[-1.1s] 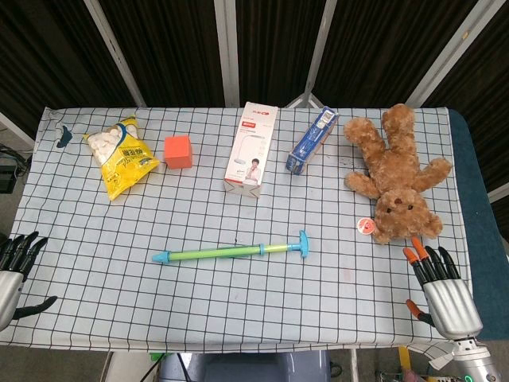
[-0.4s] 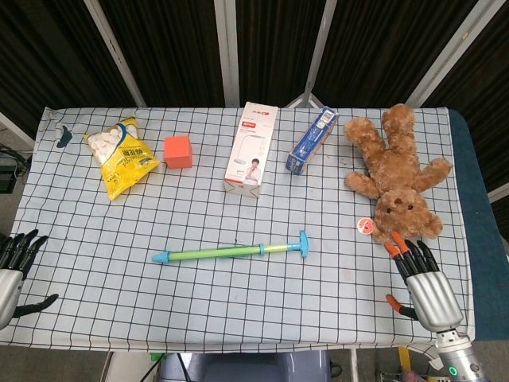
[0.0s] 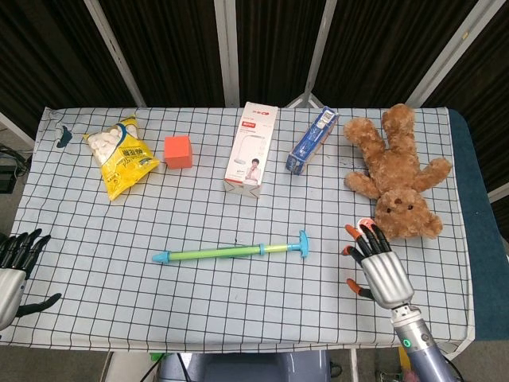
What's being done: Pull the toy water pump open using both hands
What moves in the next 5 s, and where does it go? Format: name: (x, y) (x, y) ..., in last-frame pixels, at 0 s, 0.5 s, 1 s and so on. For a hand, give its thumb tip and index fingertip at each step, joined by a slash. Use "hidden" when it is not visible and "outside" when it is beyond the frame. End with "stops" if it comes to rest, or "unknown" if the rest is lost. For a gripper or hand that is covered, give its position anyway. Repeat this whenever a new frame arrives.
green and blue toy water pump: (231, 251) (231, 251) (231, 251) (231, 251) (232, 251) (237, 250) (252, 249) (264, 251) (266, 253) stops
left robot hand: (60, 294)/(50, 236) (61, 294)/(52, 235) (62, 293)/(52, 234) (64, 292)/(54, 234) (65, 292)/(54, 233) (66, 293)/(56, 234) (72, 293)/(64, 234) (106, 281)/(106, 230) (149, 266)/(156, 230) (181, 260)/(187, 234) (198, 260)/(203, 240)
right robot hand: (348, 280)/(344, 253) (303, 276)/(297, 253) (292, 267)/(286, 245) (288, 259)/(284, 241) (289, 253)/(285, 241) (297, 252)/(295, 241) (313, 254)/(313, 243) (326, 260)/(325, 249) (327, 262)/(327, 251) stops

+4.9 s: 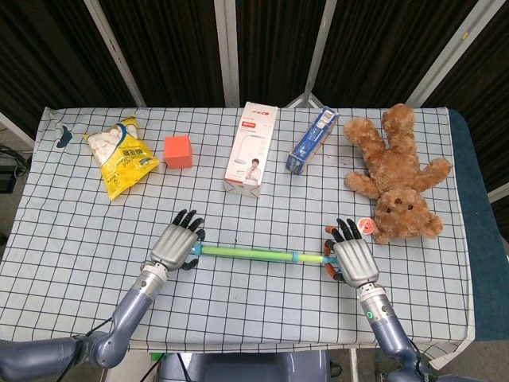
green and blue toy water pump: (267, 255) (267, 255) (268, 255) (268, 255) (266, 255) (262, 252) (262, 248) (263, 249) (264, 248) (265, 247) (263, 242)
left robot hand: (197, 260)/(202, 240) (204, 260)/(208, 241) (205, 258)/(209, 244) (203, 257)/(206, 245) (196, 258)/(198, 246) (177, 256)/(177, 243) (160, 251)/(160, 238) (152, 252)/(152, 239) (146, 250)/(147, 237) (144, 263)/(152, 224) (134, 273)/(141, 224)
right robot hand: (327, 265)/(327, 254) (327, 265)/(327, 254) (327, 264)/(327, 254) (329, 263)/(328, 253) (331, 262)/(330, 253) (341, 260)/(341, 249) (360, 256)/(360, 245) (373, 257)/(373, 246) (379, 256)/(380, 244) (382, 253)/(381, 218) (390, 259)/(389, 214)

